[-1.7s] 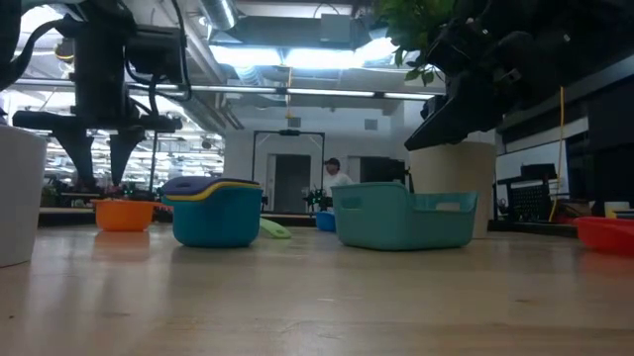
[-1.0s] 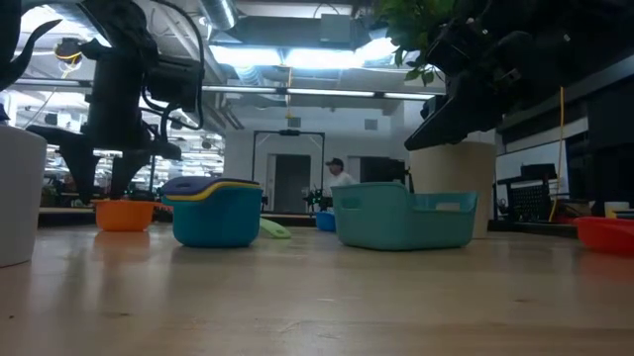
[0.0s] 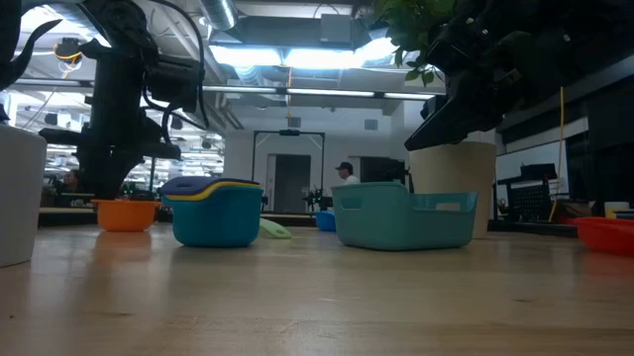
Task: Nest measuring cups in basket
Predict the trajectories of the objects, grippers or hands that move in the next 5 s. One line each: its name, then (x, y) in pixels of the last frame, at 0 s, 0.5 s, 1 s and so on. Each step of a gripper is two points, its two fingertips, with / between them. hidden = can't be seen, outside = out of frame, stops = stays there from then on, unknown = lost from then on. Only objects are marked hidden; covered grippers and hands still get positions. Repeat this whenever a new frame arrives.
orange measuring cup: (129, 215) (194, 173) (253, 100) (249, 98) (229, 116) (215, 143) (217, 172) (223, 195) stops
robot's left gripper: (104, 203)/(105, 203) (171, 167)/(171, 167) (246, 89)/(246, 89) (263, 72)/(263, 72) (245, 117)/(245, 117) (232, 145)/(231, 145) (233, 147)/(229, 146) (232, 145)/(222, 143) (207, 129)/(204, 127) (162, 145)/(162, 145) (137, 183)/(137, 183)
robot's right gripper: (413, 142)/(406, 147) (413, 142)/(406, 147) (413, 142)/(406, 147) (412, 142)/(405, 146) (412, 142)/(406, 147) (412, 141)/(406, 147) (412, 141)/(406, 147) (406, 132)/(400, 139) (380, 27)/(374, 42) (307, 17)/(303, 31) (292, 126)/(289, 133)

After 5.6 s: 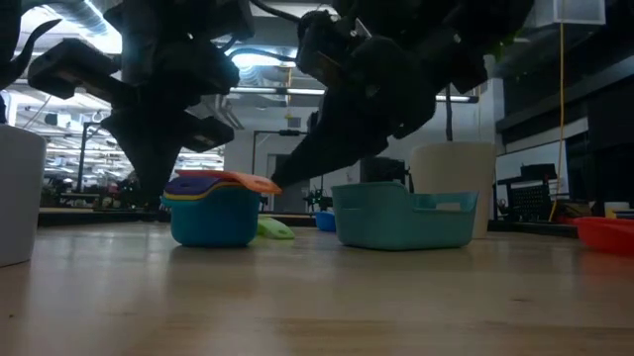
robot's left gripper: (158, 193)/(158, 193) (172, 189)/(172, 189) (150, 188)/(150, 188) (158, 187)/(158, 187) (171, 182)/(171, 182) (163, 185)/(163, 185) (177, 180)/(177, 180) (177, 182)/(177, 182) (187, 169)/(186, 169) (245, 118)/(243, 118) (314, 105)/(316, 105)
robot's right gripper: (276, 182)/(275, 184) (256, 160)/(257, 165) (283, 147)/(281, 151) (281, 186)/(279, 188) (265, 172)/(264, 176) (285, 181)/(282, 183) (230, 160)/(233, 166) (240, 155)/(241, 162) (278, 100)/(276, 109) (346, 69)/(341, 78) (420, 36)/(411, 46)

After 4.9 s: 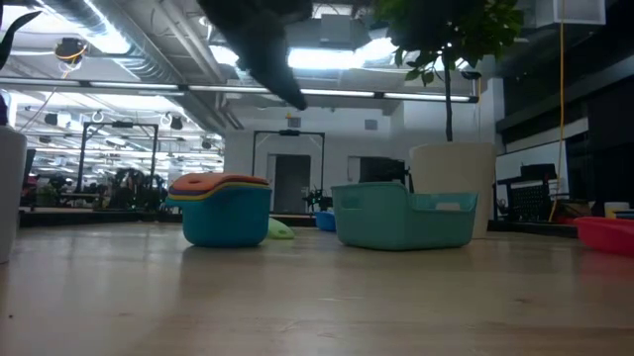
blue measuring cup: (332, 221) (332, 221) (332, 221) (332, 221) (332, 221) (328, 221) (325, 222) (322, 192) (293, 103) (254, 68) (223, 91)
robot's left gripper: (305, 107)/(305, 107) (319, 118)/(329, 115) (323, 176)/(333, 171) (311, 200)/(322, 196) (312, 215)/(324, 211) (311, 222)/(322, 218) (313, 221)/(317, 220) (317, 194)/(317, 194) (294, 116)/(294, 116) (264, 79)/(264, 78) (213, 123)/(213, 123)
robot's right gripper: (406, 33)/(398, 43) (453, 28)/(442, 37) (457, 24)/(446, 32) (461, 27)/(450, 35) (461, 27)/(450, 35) (461, 27)/(450, 35) (478, 34)/(466, 43) (504, 54)/(494, 63) (529, 101)/(519, 109) (530, 113)/(521, 121) (529, 112)/(520, 120)

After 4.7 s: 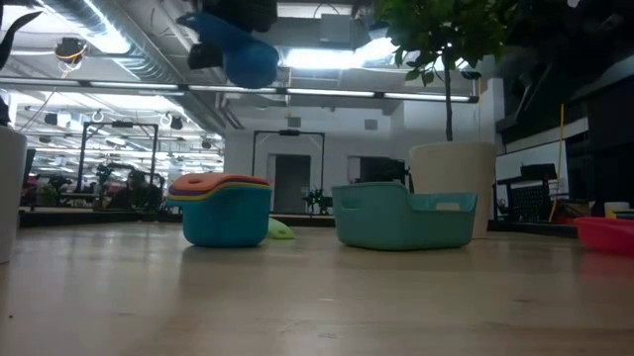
blue measuring cup: (239, 54) (212, 116) (223, 137) (224, 150) (222, 190) stops
robot's left gripper: (248, 86)/(248, 85) (210, 143)/(210, 143) (219, 169)/(219, 168) (218, 169)/(221, 167) (214, 171)/(226, 165) stops
robot's right gripper: (529, 112)/(520, 120) (529, 112)/(520, 120) (529, 112)/(520, 120) (529, 112)/(520, 120) (529, 112)/(520, 120) (528, 112)/(520, 120) (543, 142)/(539, 145) (588, 160)/(587, 162) (607, 194)/(605, 197) (606, 209)/(603, 209) (615, 227)/(612, 224)

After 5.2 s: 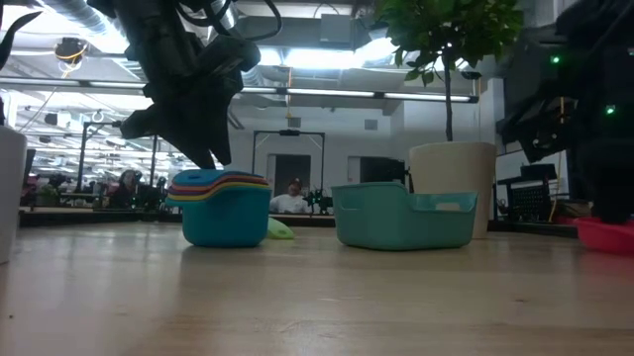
red measuring cup: (609, 234) (611, 232) (602, 214) (564, 154) (498, 86) (433, 48) (374, 24) (318, 15) (274, 70) (230, 126) (227, 130)
robot's left gripper: (215, 171)/(227, 164) (215, 171)/(227, 164) (221, 138)/(231, 129) (220, 64)/(223, 52) (175, 32)/(172, 20) (156, 13)/(153, 0) stops
robot's right gripper: (614, 233)/(611, 230) (613, 233)/(612, 232) (608, 224)/(608, 224) (550, 164)/(550, 164) (491, 106)/(491, 107) (427, 81)/(427, 82) (378, 63)/(379, 65) (308, 21)/(308, 22) (266, 103)/(267, 104) (247, 140)/(248, 141) (246, 144)/(247, 145)

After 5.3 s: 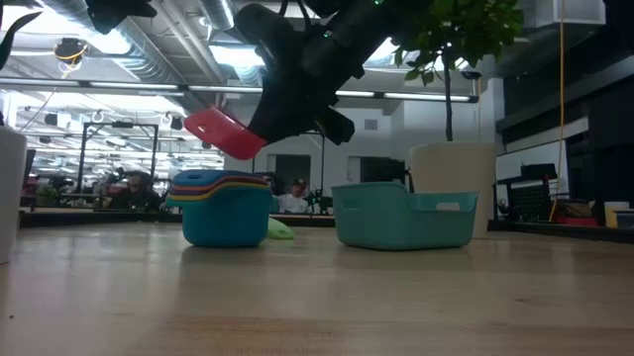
red measuring cup: (225, 133) (225, 133) (225, 133) (225, 133) (218, 125) (216, 153) (216, 180) stops
robot's left gripper: (157, 14)/(154, 1) (157, 14)/(154, 1) (157, 14)/(154, 1) (157, 14)/(154, 1) (157, 14)/(154, 1) (157, 14)/(154, 1) (158, 13)/(154, 1) (158, 13)/outside outside (240, 32)/(246, 22) (254, 124)/(262, 118)
robot's right gripper: (247, 145)/(249, 146) (247, 145)/(249, 147) (247, 145)/(249, 147) (247, 145)/(249, 147) (245, 143)/(247, 145) (240, 139)/(250, 147) (268, 138)/(275, 147) (380, 76)/(378, 81) (451, 121)/(443, 127) (479, 136)/(464, 143) (450, 113)/(435, 120)

